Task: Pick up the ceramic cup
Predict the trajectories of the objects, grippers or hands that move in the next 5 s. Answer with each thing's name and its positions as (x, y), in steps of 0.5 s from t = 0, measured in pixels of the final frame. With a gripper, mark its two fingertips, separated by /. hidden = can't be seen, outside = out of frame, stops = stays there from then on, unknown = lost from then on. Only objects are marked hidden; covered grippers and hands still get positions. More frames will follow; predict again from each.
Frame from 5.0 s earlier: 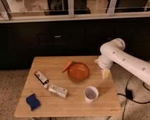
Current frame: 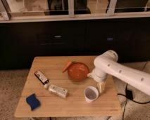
robot's right gripper: (99, 92)/(87, 79) (98, 93)/(86, 80) (97, 91)/(87, 81) (94, 87)/(89, 83) (97, 92)/(85, 81) (97, 96)/(83, 83) (95, 97)/(80, 85) (92, 98)/(77, 86) (91, 96)/(77, 85) (91, 94)/(77, 84) (91, 95)/(78, 86)

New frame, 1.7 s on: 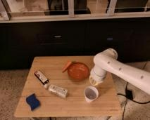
white cup: (91, 94) (91, 94) (91, 94) (91, 94) (91, 94) (91, 94) (92, 94) (92, 94) (90, 90) (89, 87) (89, 85)
robot's right gripper: (95, 89)/(88, 83) (98, 94)/(84, 81) (97, 96)/(82, 84) (93, 98)/(78, 86) (92, 97)/(77, 86) (92, 95)/(77, 84) (91, 95)/(77, 85) (89, 92)/(79, 85) (84, 87)/(82, 85) (84, 85)/(83, 84) (85, 82)/(83, 81)

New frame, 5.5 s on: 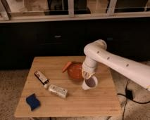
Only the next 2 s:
white cup: (90, 82) (90, 81) (90, 79) (90, 78) (90, 77)
robot's right gripper: (85, 80)/(84, 79) (85, 78)/(84, 77) (85, 77)/(84, 76) (85, 76)/(84, 75) (85, 74)/(84, 73)

